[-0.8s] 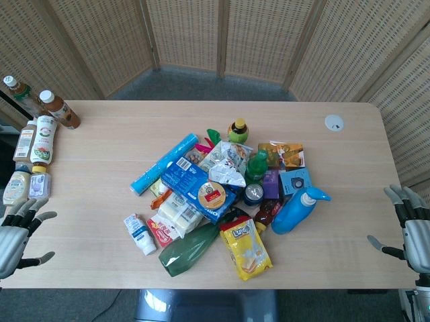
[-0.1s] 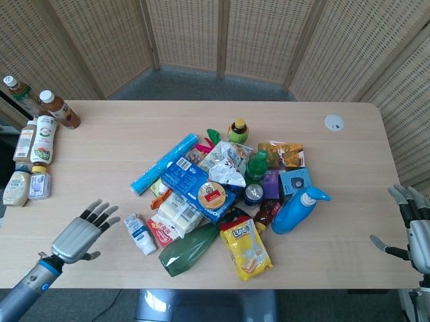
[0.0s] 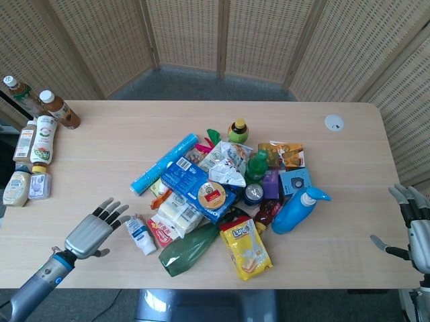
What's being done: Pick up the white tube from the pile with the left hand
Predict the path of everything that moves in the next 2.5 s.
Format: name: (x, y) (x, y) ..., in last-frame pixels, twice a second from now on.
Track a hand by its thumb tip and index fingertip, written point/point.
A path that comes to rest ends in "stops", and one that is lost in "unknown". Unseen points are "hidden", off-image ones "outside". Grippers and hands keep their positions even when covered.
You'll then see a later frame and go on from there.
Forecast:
white tube with blue label: (140, 234) (140, 234) (140, 234) (140, 237) (132, 228) (116, 199)
left hand: (109, 251)/(130, 217) (120, 245)/(141, 213) (124, 243)/(144, 211) (127, 242)/(143, 217) (123, 233)/(136, 211) (103, 209)/(112, 184)

